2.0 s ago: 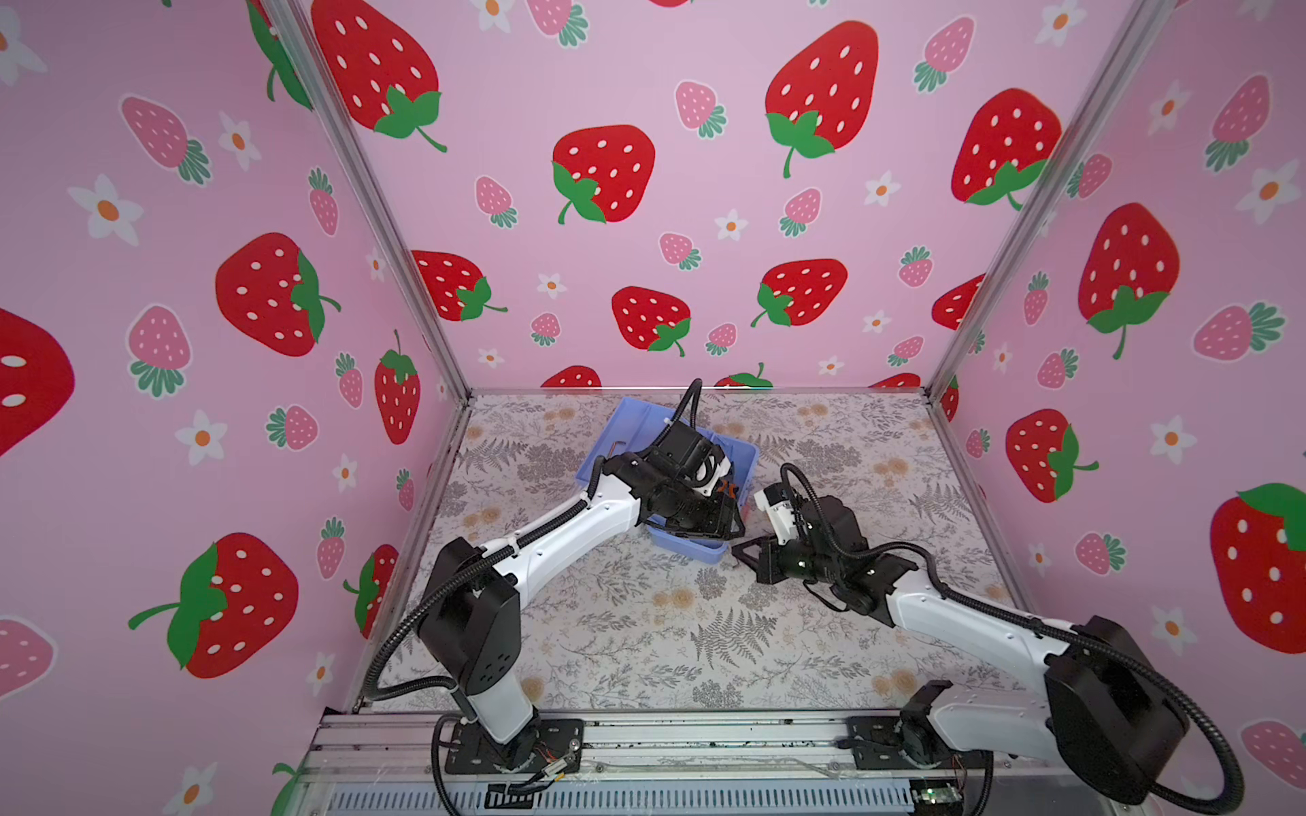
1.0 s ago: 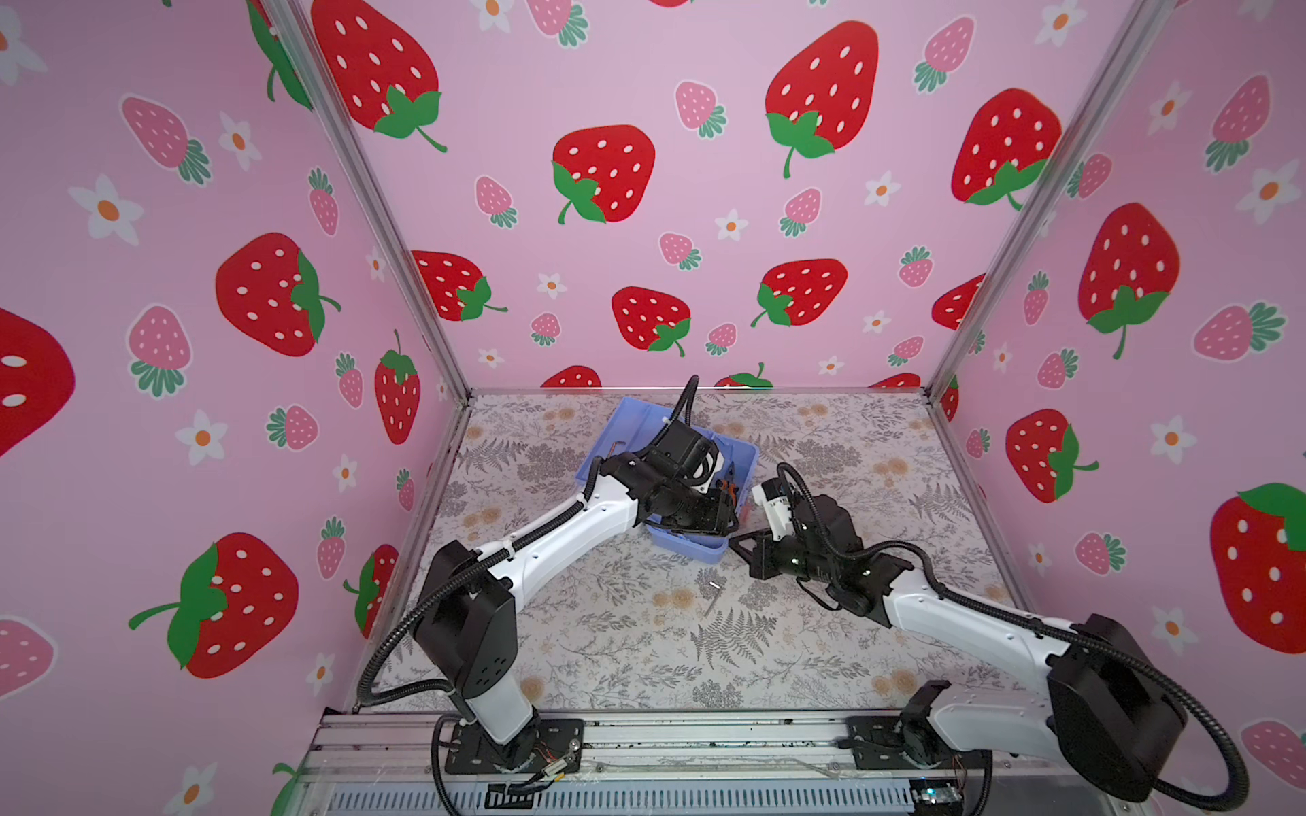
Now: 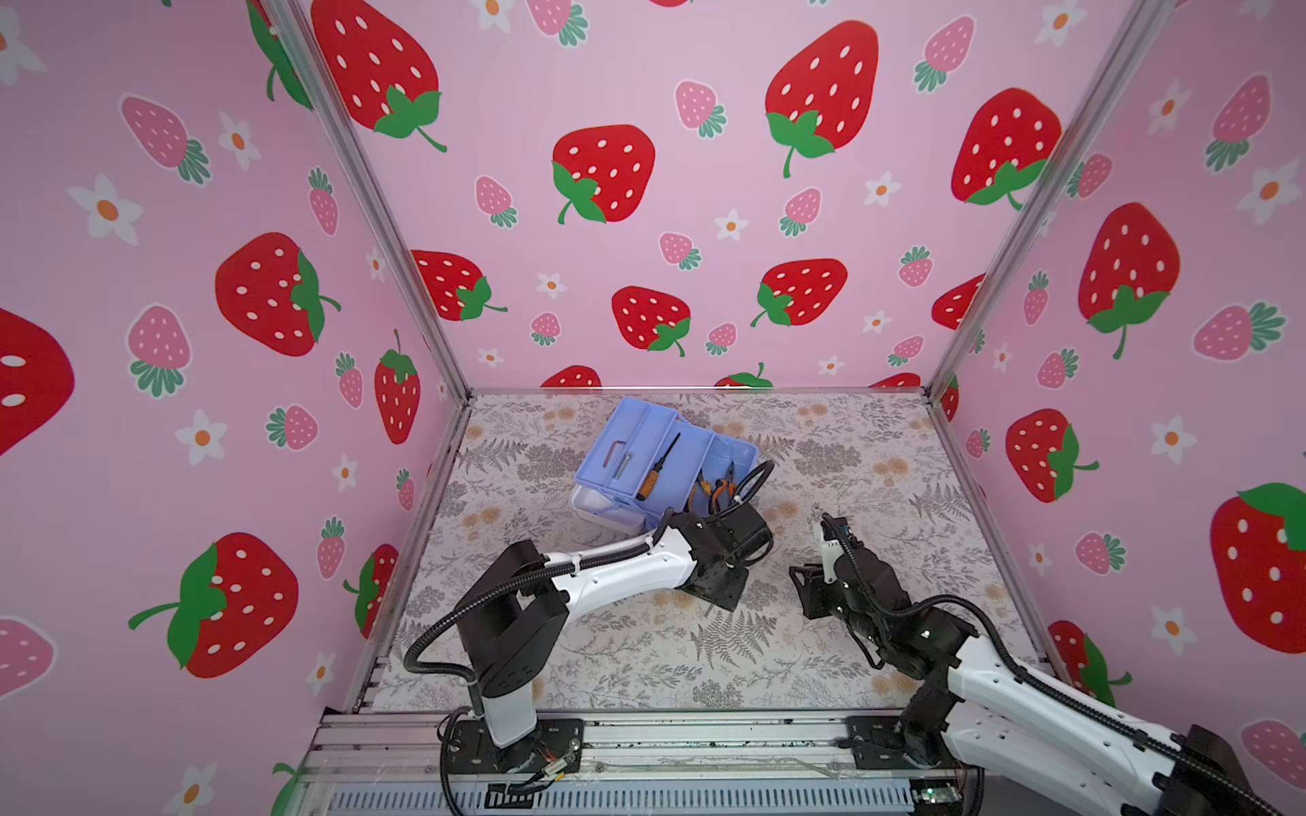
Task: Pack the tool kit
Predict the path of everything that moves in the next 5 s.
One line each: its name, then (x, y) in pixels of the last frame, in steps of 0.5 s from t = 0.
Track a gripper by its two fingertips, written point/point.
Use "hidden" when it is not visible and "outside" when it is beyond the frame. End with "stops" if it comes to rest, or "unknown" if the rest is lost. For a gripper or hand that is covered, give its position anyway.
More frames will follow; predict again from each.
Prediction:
small metal hex key: (712, 596) hidden hidden hidden hidden hidden hidden (622, 463) hidden hidden hidden
robot's left gripper: (706, 584)/(731, 595) (709, 603)/(727, 611) (721, 605)/(721, 605) (723, 564)/(724, 565) (660, 458)/(661, 458) (630, 412)/(631, 412) (620, 418)/(623, 419) (622, 420)/(637, 423) (670, 440)/(692, 446) (676, 504)/(697, 511) (699, 522)/(720, 528)
robot's right gripper: (791, 570)/(804, 569) (799, 584)/(818, 584) (800, 580)/(815, 580) (804, 574)/(819, 574) (805, 577)/(820, 578) (808, 578)/(823, 579) (808, 580)/(822, 581) (803, 583)/(815, 584) (811, 575)/(825, 577) (813, 583)/(827, 587) (801, 567)/(820, 572)

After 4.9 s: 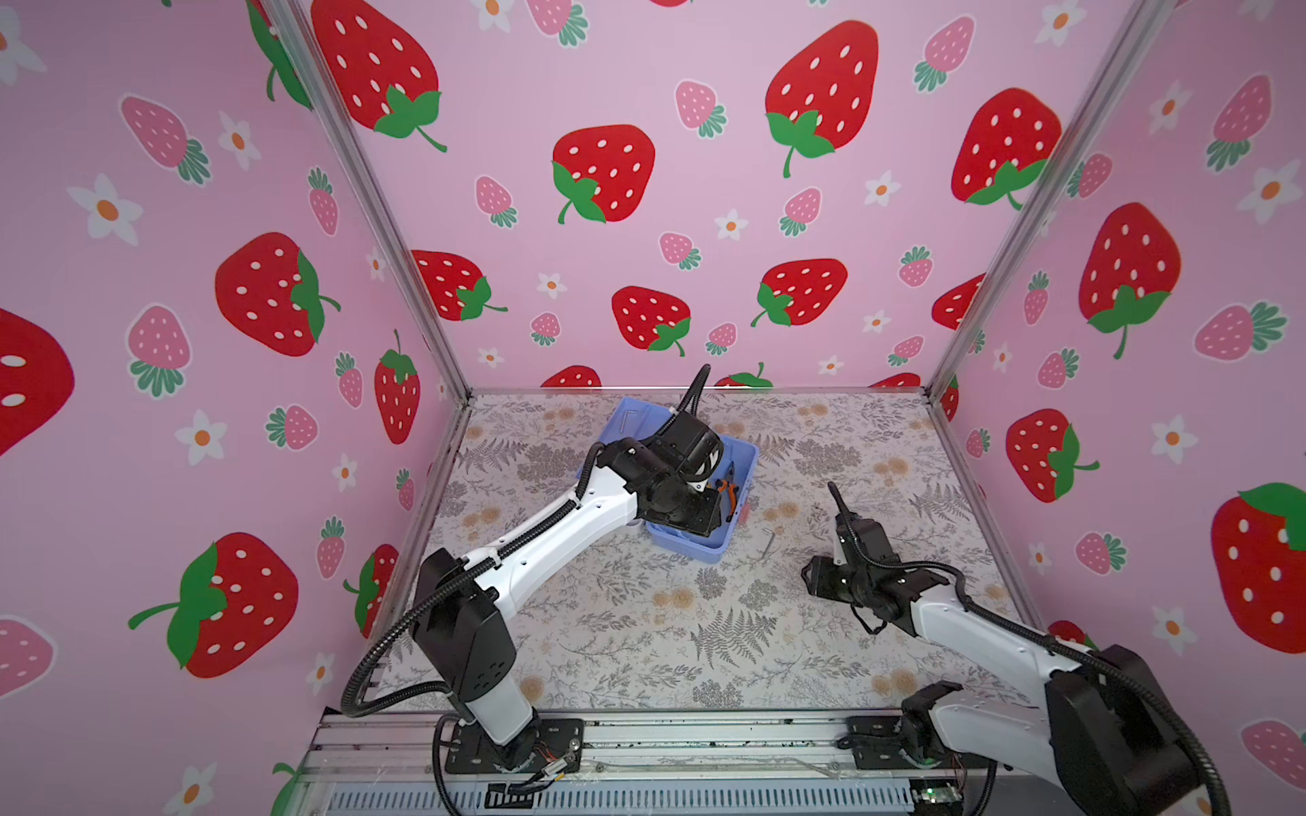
small metal hex key: (769, 543) (769, 543) hidden hidden hidden (788, 553) (788, 547) (723, 579) (710, 585) hidden hidden
robot's left gripper: (696, 518)/(716, 524) (695, 520)/(715, 527) (693, 518)/(713, 524) (695, 524)/(716, 531) (725, 539)/(748, 550) (757, 555)/(782, 566) (769, 558)/(791, 565) (768, 565)/(787, 570) (741, 566)/(757, 572) (655, 603)/(679, 612) (659, 612)/(683, 618)
robot's right gripper: (804, 572)/(822, 578) (794, 559)/(812, 563) (759, 533)/(776, 535) (769, 532)/(773, 533) (784, 548)/(784, 548) (787, 552)/(788, 552) (784, 544)/(784, 544) (783, 542)/(783, 542) (789, 557)/(789, 557) (797, 564)/(805, 564) (802, 569)/(814, 569)

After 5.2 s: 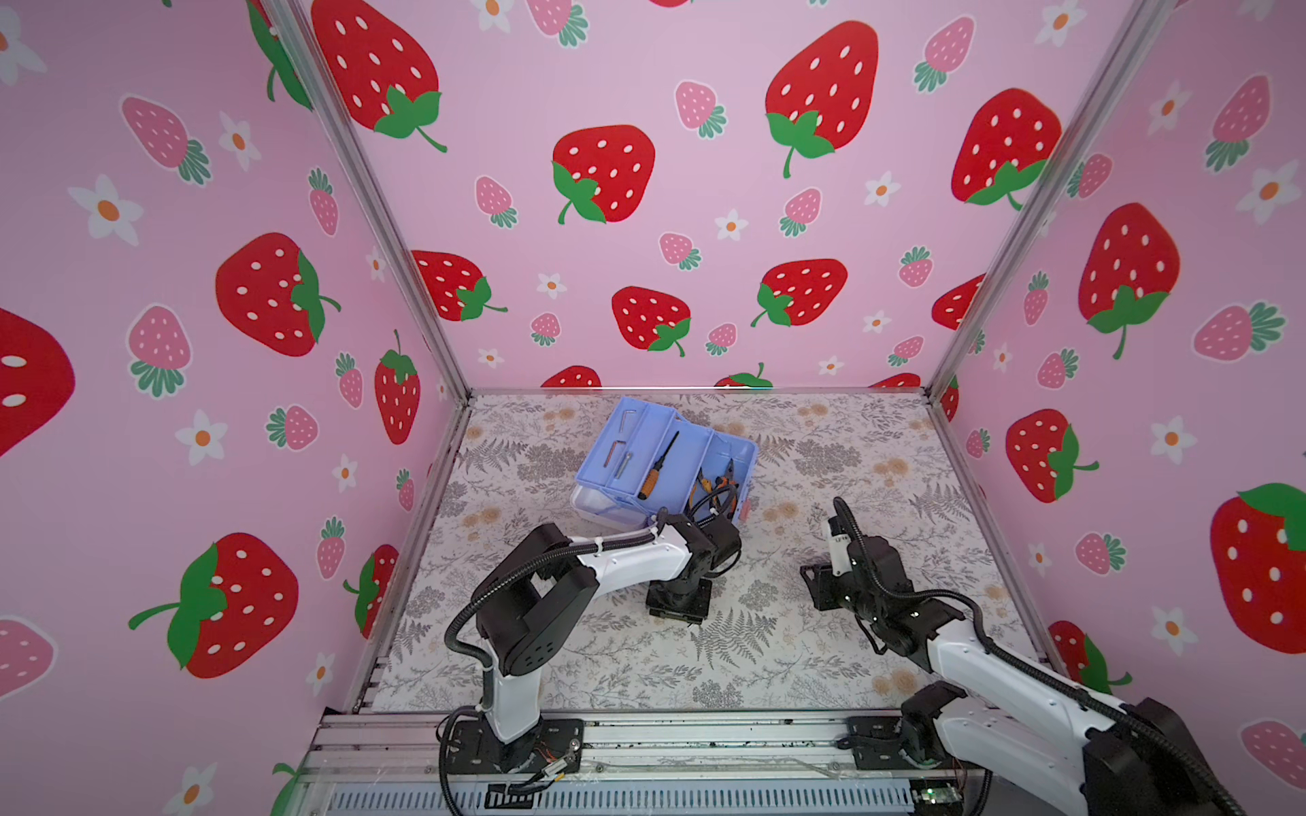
robot's left gripper: (666, 615)/(688, 619) (672, 609)/(694, 612) (677, 614)/(700, 615) (697, 614)/(699, 614) (702, 551)/(703, 551) (632, 453)/(633, 453) (607, 439)/(608, 439) (600, 463)/(601, 463) (597, 463)/(610, 465) (560, 492)/(575, 488) (559, 512)/(581, 495)
robot's right gripper: (802, 569)/(814, 569) (801, 571)/(814, 571) (807, 569)/(824, 569) (808, 573)/(824, 574) (809, 574)/(826, 574) (809, 573)/(827, 574) (810, 573)/(827, 574) (810, 576)/(827, 577) (809, 575)/(830, 577) (810, 569)/(829, 572) (764, 516)/(784, 520)

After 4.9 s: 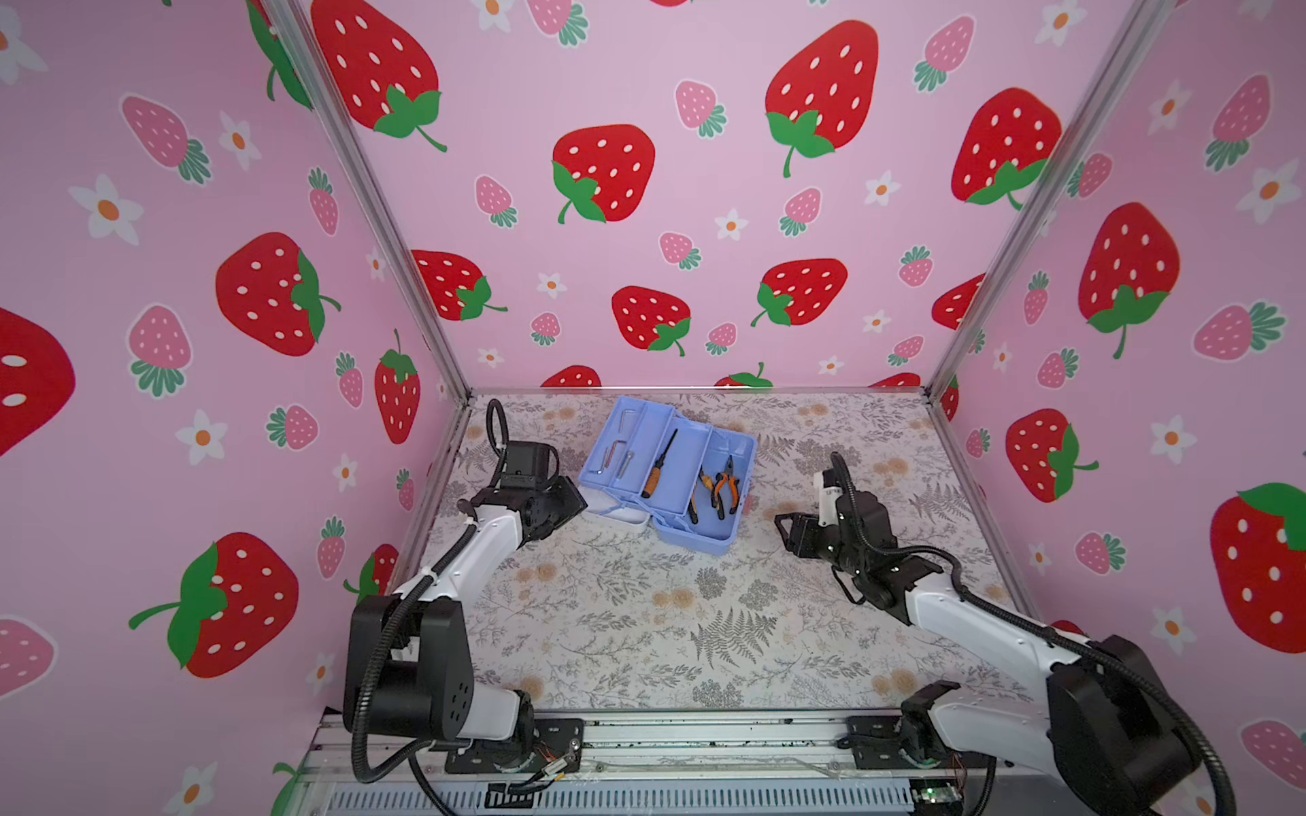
blue toolbox with white lid: (665, 475) (665, 475) (666, 476) (673, 478) (681, 485) (690, 491) (702, 499) (707, 505) (709, 511) stops
robot's left gripper: (557, 516)/(580, 499) (567, 519)/(586, 501) (578, 509)/(584, 504) (577, 499)/(579, 499) (594, 499)/(596, 499) (628, 506)/(632, 507) (692, 550)/(710, 559) (724, 538)/(751, 548) (631, 498)/(667, 497) (660, 502)/(694, 504) (671, 503)/(704, 509)
robot's right gripper: (776, 518)/(797, 522) (742, 507)/(761, 513) (731, 512)/(749, 518) (728, 514)/(746, 520) (730, 523)/(748, 528) (730, 524)/(748, 529) (730, 524)/(748, 529) (731, 524)/(748, 529) (746, 524)/(764, 529) (766, 542)/(798, 557) (776, 543)/(793, 575)

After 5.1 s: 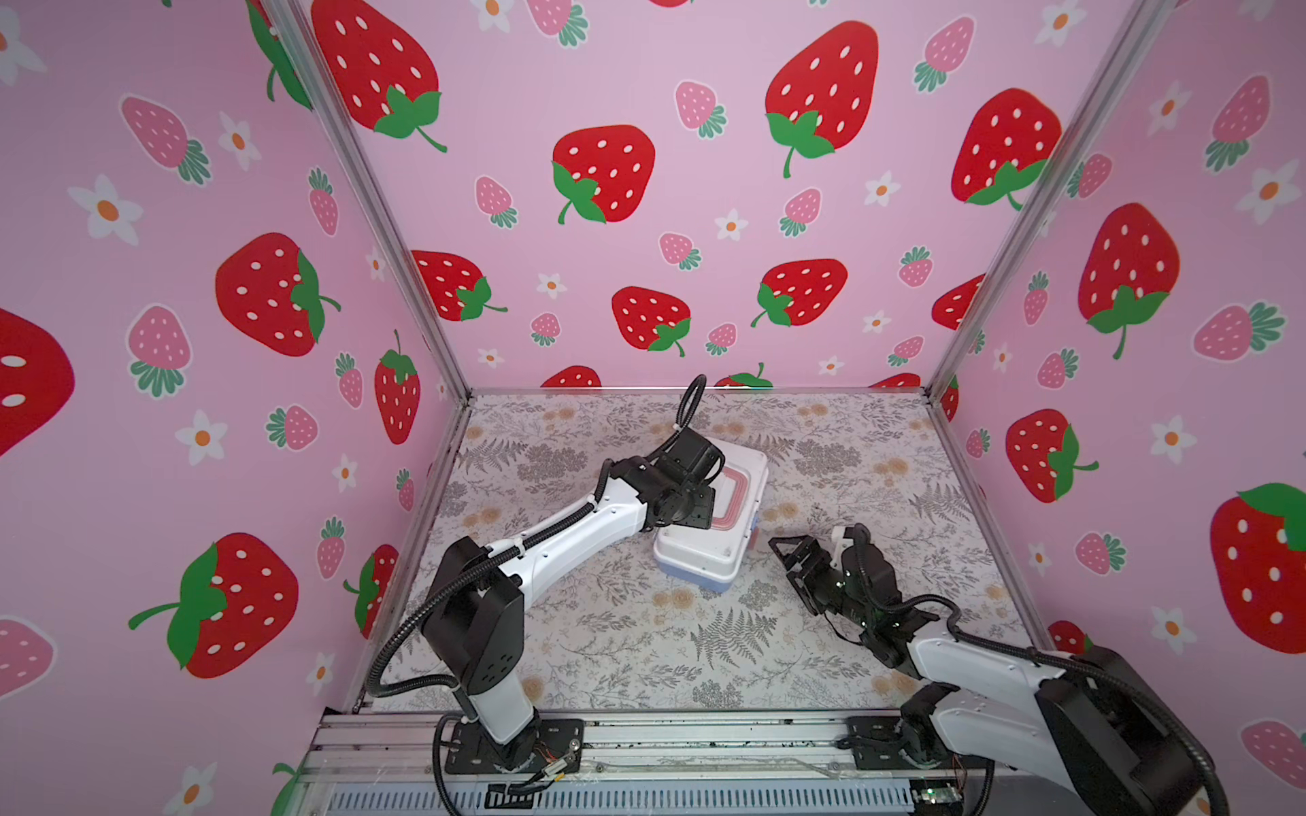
robot's left gripper: (671, 503)/(704, 508) (661, 500)/(695, 504) (659, 508)/(693, 510) (675, 521)/(710, 523) (691, 531)/(727, 534) stops
robot's right gripper: (772, 542)/(786, 576) (762, 535)/(760, 575) (744, 515)/(733, 553) (764, 502)/(750, 539) (777, 511)/(767, 551) (767, 493)/(755, 532) (776, 481)/(766, 518) (774, 477)/(766, 502) (776, 475)/(772, 494) (768, 484)/(768, 499) (766, 488)/(766, 501)

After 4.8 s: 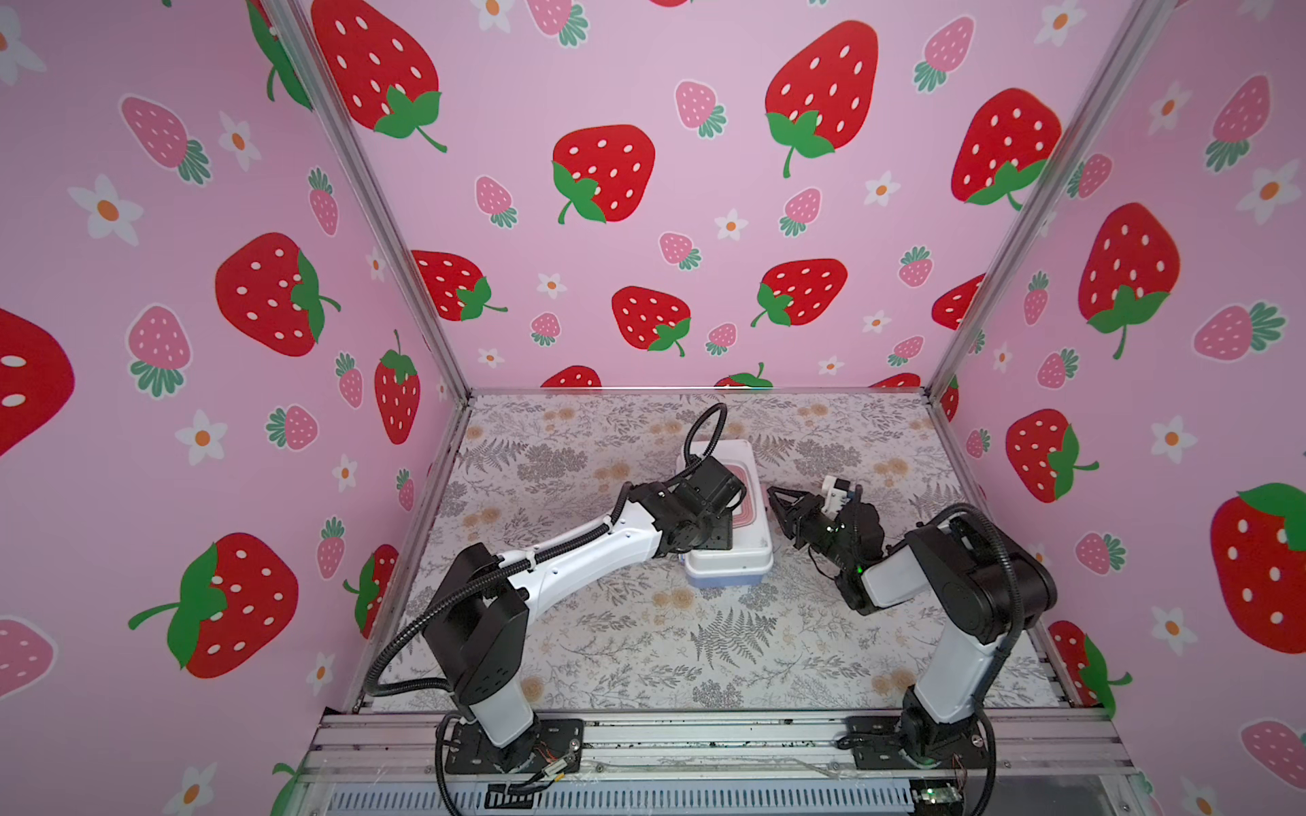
robot's right gripper: (768, 490)/(767, 499) (764, 488)/(765, 501) (762, 490)/(764, 505) (760, 498)/(759, 515) (760, 499)/(759, 516) (761, 503)/(761, 524) stops

